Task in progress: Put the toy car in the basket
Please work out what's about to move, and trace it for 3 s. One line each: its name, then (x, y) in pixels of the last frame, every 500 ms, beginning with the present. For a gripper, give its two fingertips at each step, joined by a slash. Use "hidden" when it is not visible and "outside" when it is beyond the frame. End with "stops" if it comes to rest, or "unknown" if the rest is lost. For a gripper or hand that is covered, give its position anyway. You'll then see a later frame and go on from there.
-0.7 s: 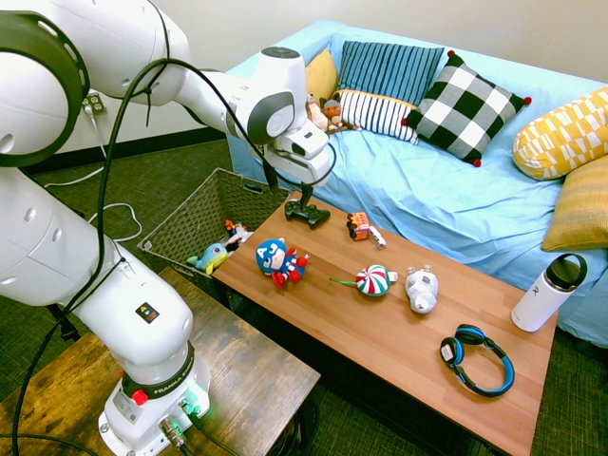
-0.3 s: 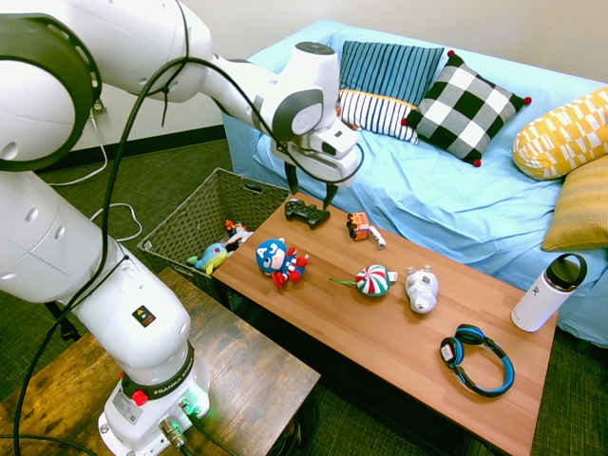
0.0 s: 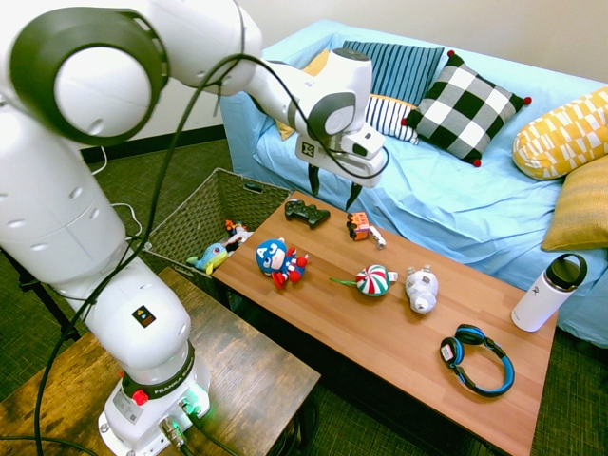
orange toy truck: (362, 228) (362, 228) (363, 227) (363, 225) (369, 226) (352, 200) (257, 190)
gripper: (349, 206)/(320, 194) (368, 222)/(342, 214) (373, 226)/(349, 222) (373, 230)/(350, 228) (375, 226)/(354, 224) (373, 207)/(357, 206) (278, 176)/(262, 176)

